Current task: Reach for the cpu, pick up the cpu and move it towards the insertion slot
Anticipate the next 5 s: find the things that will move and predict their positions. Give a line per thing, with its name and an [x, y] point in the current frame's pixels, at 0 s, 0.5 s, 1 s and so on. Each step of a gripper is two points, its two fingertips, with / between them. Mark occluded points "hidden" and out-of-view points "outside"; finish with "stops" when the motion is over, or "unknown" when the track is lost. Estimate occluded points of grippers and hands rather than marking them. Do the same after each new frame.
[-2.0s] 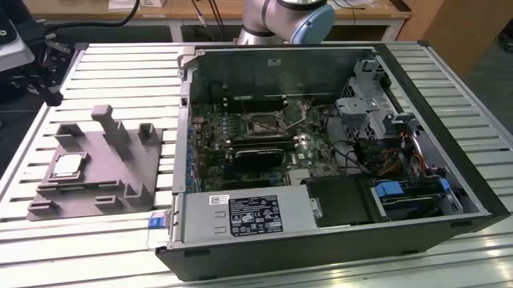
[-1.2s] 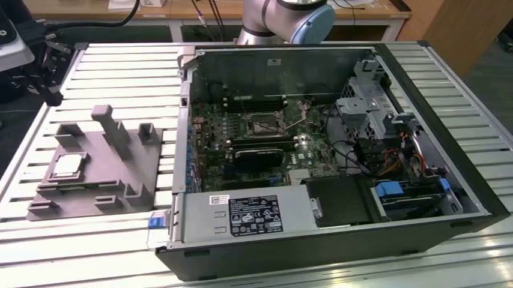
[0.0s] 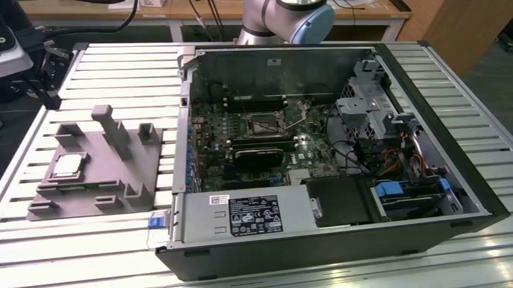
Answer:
gripper: [63, 114]/[63, 114] [63, 117]/[63, 117] [63, 120]/[63, 120] [62, 123]/[62, 123] [63, 127]/[62, 127] [63, 130]/[63, 130] [64, 134]/[63, 134] [64, 137]/[64, 137] [65, 140]/[64, 140] [67, 144]/[66, 144] [67, 147]/[67, 147]

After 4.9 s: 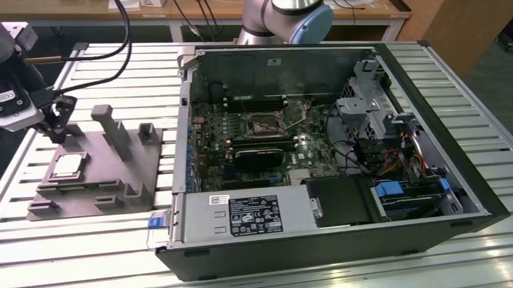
gripper: [67, 146]/[67, 146] [64, 149]/[64, 149] [64, 152]/[64, 152] [66, 155]/[66, 155] [66, 158]/[66, 158] [67, 161]/[67, 161] [69, 163]/[69, 163] [71, 166]/[71, 166] [71, 167]/[71, 167] stops

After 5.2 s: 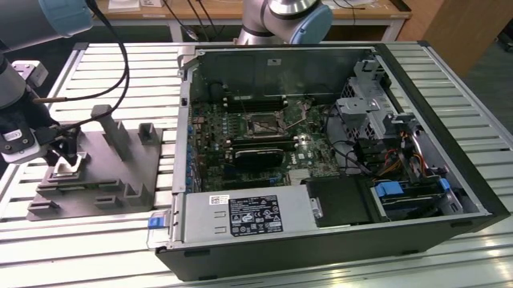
gripper: [78, 167]/[65, 168] [82, 167]/[60, 167] [84, 167]/[58, 168] [85, 168]/[59, 169] [85, 168]/[60, 169] stops

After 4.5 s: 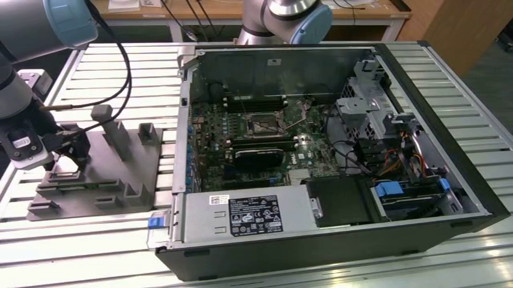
silver square CPU: [67, 165] [67, 165] [67, 165] [67, 165] [65, 163] [63, 161] [60, 158] [56, 153] [52, 148] [48, 144] [44, 139]
gripper: [88, 170]/[59, 172] [88, 170]/[59, 172] [86, 171]/[63, 172] [86, 171]/[63, 172] [85, 170]/[62, 171] [83, 168]/[60, 169] [81, 165]/[57, 166] [78, 162]/[54, 163] [75, 158]/[50, 159] [72, 154]/[46, 155] [68, 149]/[42, 151]

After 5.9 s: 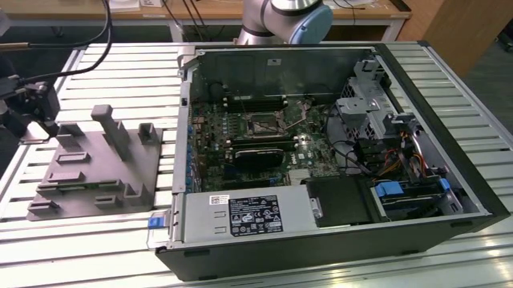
silver square CPU: [36, 131] [31, 126] [28, 122] [24, 118] [21, 114] [18, 112] [16, 109] [13, 107] [10, 104] [7, 101] [4, 98]
gripper: [61, 140]/[33, 142] [57, 135]/[29, 137] [53, 131]/[25, 132] [50, 127]/[21, 129] [48, 125]/[19, 126] [45, 122]/[16, 123] [43, 119]/[14, 121] [41, 117]/[11, 118] [39, 114]/[9, 116] [37, 112]/[7, 113] [35, 109]/[4, 111]

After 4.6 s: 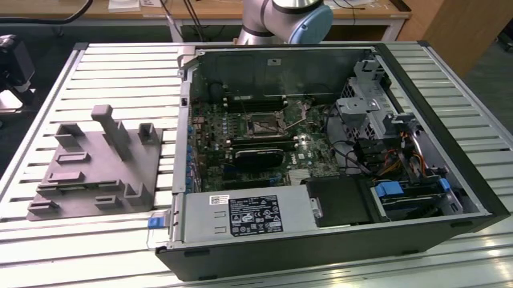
silver square CPU: [6, 100] [4, 97] [2, 93] [0, 89] [0, 85] [0, 84] [0, 82] [1, 81] [10, 80] [19, 80] [28, 80]
gripper: [37, 111]/[6, 113] [35, 108]/[3, 110] [31, 104]/outside [26, 99]/outside [22, 94]/outside [21, 93]/outside [23, 93]/outside [29, 92]/outside [37, 92]/[4, 94] [46, 92]/[13, 93] [55, 91]/[23, 93]

